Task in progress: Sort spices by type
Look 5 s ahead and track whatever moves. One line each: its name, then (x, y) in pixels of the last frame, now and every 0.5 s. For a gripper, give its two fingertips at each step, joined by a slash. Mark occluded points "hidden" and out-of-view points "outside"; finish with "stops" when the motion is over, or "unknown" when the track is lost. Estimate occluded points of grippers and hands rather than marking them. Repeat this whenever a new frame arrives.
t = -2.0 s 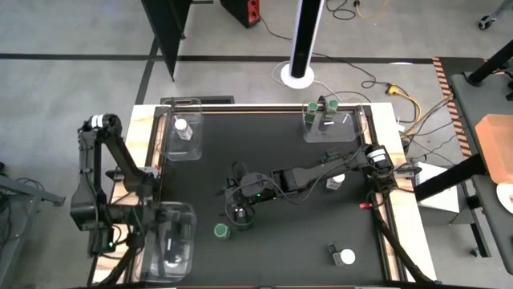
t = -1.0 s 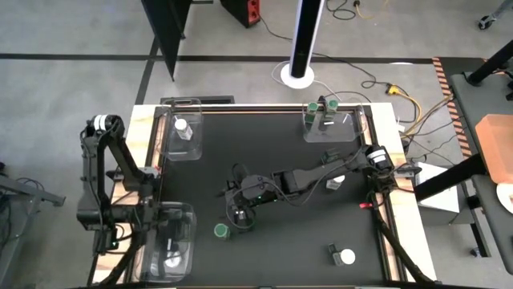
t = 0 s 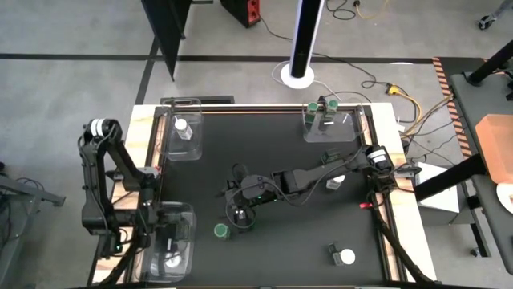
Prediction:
white spice jar with white cap: (335, 181) (335, 181) (335, 181) (335, 181) hidden hidden hidden (335, 181) (335, 181) (334, 182) (307, 169)
left gripper: (178, 213)/(177, 225) (177, 213)/(176, 226) (176, 214)/(175, 227) (176, 214)/(174, 229) (176, 212)/(173, 231) (177, 211)/(174, 233) stops
right gripper: (215, 196)/(219, 217) (215, 196)/(219, 217) (216, 197)/(220, 218) (221, 198)/(225, 219) (244, 202)/(250, 222) (272, 197)/(278, 217) (305, 180)/(309, 199) (327, 171)/(328, 189) (330, 174)/(329, 190) (330, 177)/(329, 190) (302, 166)/(307, 177)

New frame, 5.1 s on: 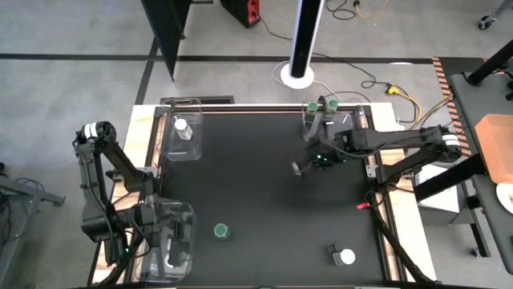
white spice jar with white cap: (300, 165) (271, 161) (242, 157) (219, 153) (221, 153) (226, 162) (232, 177) (229, 184) (227, 187) (231, 188) (238, 178)
left gripper: (179, 213)/(174, 238) (188, 201)/(183, 226) (198, 189)/(191, 215) (205, 169)/(207, 190) (205, 151)/(218, 168) (213, 159)/(221, 173) (219, 169)/(224, 189) (223, 174)/(224, 192) (225, 176)/(223, 193) (228, 174)/(227, 198) (228, 166)/(230, 191)
right gripper: (295, 163)/(301, 173) (268, 158)/(273, 169) (241, 152)/(244, 164) (220, 147)/(221, 159) (221, 147)/(224, 159) (226, 155)/(231, 168) (255, 169)/(261, 194) (243, 161)/(250, 187) (234, 168)/(242, 194) (228, 177)/(235, 200) (232, 168)/(237, 188)

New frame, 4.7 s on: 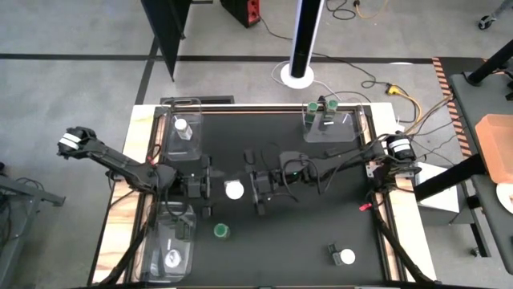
white spice jar with white cap: (234, 189) (240, 171) (247, 153) (248, 151) (248, 153) (248, 152) (248, 151) (248, 151) (241, 142) (216, 127) (178, 121)
left gripper: (230, 173)/(229, 201) (227, 162)/(231, 184) (224, 150)/(233, 168) (231, 145)/(237, 165) (246, 144)/(252, 164) (246, 145)/(252, 161) (246, 145)/(252, 158) (246, 145)/(252, 158) (237, 137)/(245, 149) (211, 124)/(221, 134) (178, 118)/(185, 129)
right gripper: (227, 178)/(232, 200) (236, 162)/(240, 180) (245, 145)/(248, 160) (245, 144)/(248, 159) (245, 145)/(248, 160) (246, 145)/(248, 159) (246, 144)/(248, 159) (246, 143)/(248, 160) (249, 134)/(246, 156) (257, 123)/(247, 145) (260, 116)/(251, 139)

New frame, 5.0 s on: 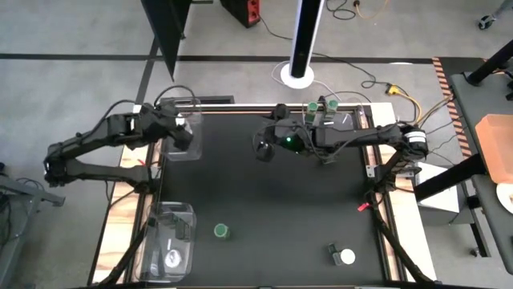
white spice jar with white cap: (178, 121) (180, 126) (180, 130) (180, 129) (181, 127) (180, 128) stops
left gripper: (178, 118)/(185, 129) (179, 123)/(185, 135) (180, 126)/(186, 138) stops
right gripper: (260, 116)/(251, 139) (237, 132)/(244, 156) (222, 146)/(224, 150) (232, 162)/(236, 167) (239, 161)/(241, 166) (242, 162)/(244, 167) stops

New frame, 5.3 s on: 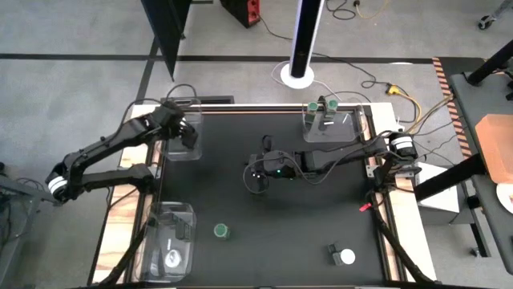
left gripper: (179, 124)/(188, 135) (180, 131)/(190, 141) (176, 129)/(192, 144) (179, 135)/(195, 151) (182, 140)/(198, 158) (186, 144)/(201, 160) (188, 146)/(202, 161) (188, 146)/(203, 161) (188, 146)/(203, 161) (190, 147)/(205, 161) (197, 153)/(209, 166)
right gripper: (243, 164)/(244, 169) (242, 161)/(244, 166) (242, 161)/(244, 165) (246, 159)/(248, 164) (249, 158)/(253, 163) (250, 158)/(254, 163) (252, 157)/(256, 162) (259, 162)/(262, 167) (262, 163)/(265, 167) (266, 158)/(269, 163) (282, 160)/(285, 166)

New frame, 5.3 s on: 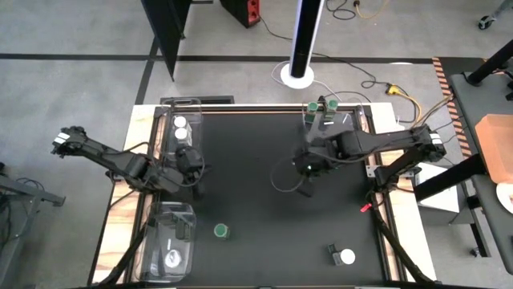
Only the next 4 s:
left gripper: (201, 157)/(212, 169) (199, 153)/(210, 163) (189, 145)/(200, 157) stops
right gripper: (292, 161)/(294, 168) (305, 190)/(308, 195) (309, 198)/(313, 203) (298, 153)/(301, 159) (269, 182)/(273, 186) (243, 212)/(245, 221) (229, 215)/(230, 233) (220, 217)/(220, 242) (219, 219)/(219, 244)

